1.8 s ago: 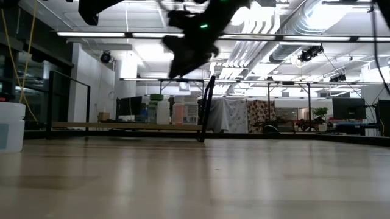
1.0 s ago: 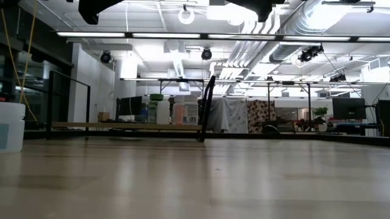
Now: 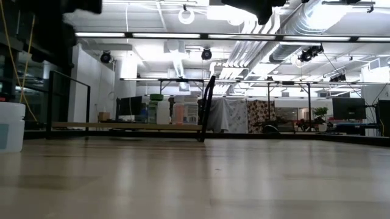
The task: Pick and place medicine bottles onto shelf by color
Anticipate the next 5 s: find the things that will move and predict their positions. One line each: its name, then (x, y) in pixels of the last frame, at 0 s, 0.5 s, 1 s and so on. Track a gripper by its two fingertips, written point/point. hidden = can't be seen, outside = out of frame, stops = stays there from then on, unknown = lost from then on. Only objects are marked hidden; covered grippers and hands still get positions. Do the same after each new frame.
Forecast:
small white bottle with blue label: (7, 127) (7, 127) (7, 127) (9, 128) (9, 127) (86, 75) (133, 81) (148, 100) (151, 104) (151, 105) (153, 108)
robot's left gripper: (73, 67)/(69, 47) (28, 101)/(20, 91) (24, 118)/(13, 116) (18, 116)/(7, 117) (22, 116)/(15, 117) (91, 65)/(90, 62) (137, 72)/(141, 71) (149, 96)/(154, 97) (149, 97)/(154, 98) stops

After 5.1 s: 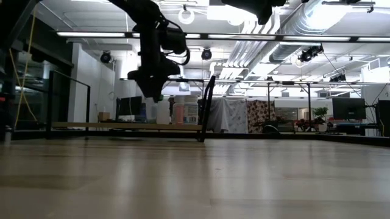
robot's left gripper: (149, 102)/(154, 102) (151, 105)/(157, 105) (151, 105)/(158, 105) (154, 90)/(163, 90) (164, 42)/(171, 35) (137, 3)/outside outside stops
robot's right gripper: outside outside outside outside outside/(221, 1) outside outside/(224, 12) outside/(372, 2) outside outside outside

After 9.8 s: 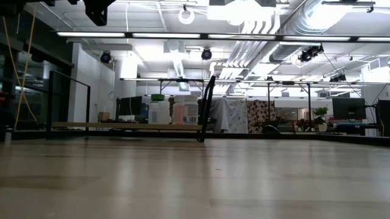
large white bottle with red label: hidden hidden hidden hidden hidden hidden hidden hidden hidden (250, 41) (168, 42)
robot's right gripper: outside outside outside outside outside outside outside outside outside (231, 0)/(235, 17) (182, 30)/(189, 37)

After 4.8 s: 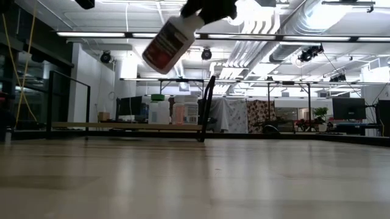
large white bottle with red label: (171, 42) (164, 41) (157, 40) (149, 39) (138, 33) (139, 35) (131, 40) (121, 45) (121, 68) (126, 86) (129, 99)
robot's left gripper: outside outside (133, 24)/(122, 6) (149, 45)/(146, 28) (158, 62)/(148, 40) (158, 56)/(150, 38) (145, 56)/(141, 46) (126, 41)/(132, 32) (122, 78)/(134, 75) (124, 94)/(137, 91) (126, 104)/(140, 103)
robot's right gripper: (184, 18)/(191, 26) (176, 29)/(181, 37) (174, 20)/(179, 31) (170, 10)/(173, 24) (160, 1)/(162, 16) (162, 2)/(164, 18) (189, 14)/(189, 24) (231, 69)/(231, 75) (207, 34)/(211, 45) (205, 36)/(209, 47) (204, 36)/(207, 47)

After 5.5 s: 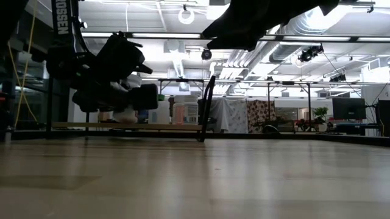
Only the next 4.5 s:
large white bottle with red label: (128, 100) (129, 100) (132, 98) (135, 99) stops
robot's left gripper: (124, 105)/(138, 104) (125, 107)/(144, 107) (128, 105)/(146, 106) (134, 107)/(151, 107) (135, 108)/(152, 108) (132, 107)/(151, 109) (129, 104)/(153, 107) (128, 82)/(153, 83) (132, 22)/(155, 18) outside
robot's right gripper: (204, 36)/(207, 47) (204, 36)/(207, 47) (204, 36)/(207, 47) (204, 36)/(207, 47) (204, 36)/(207, 47) (204, 36)/(207, 47) (204, 37)/(208, 48) (204, 37)/(208, 48) (204, 37)/(208, 47) (209, 24)/(212, 34)

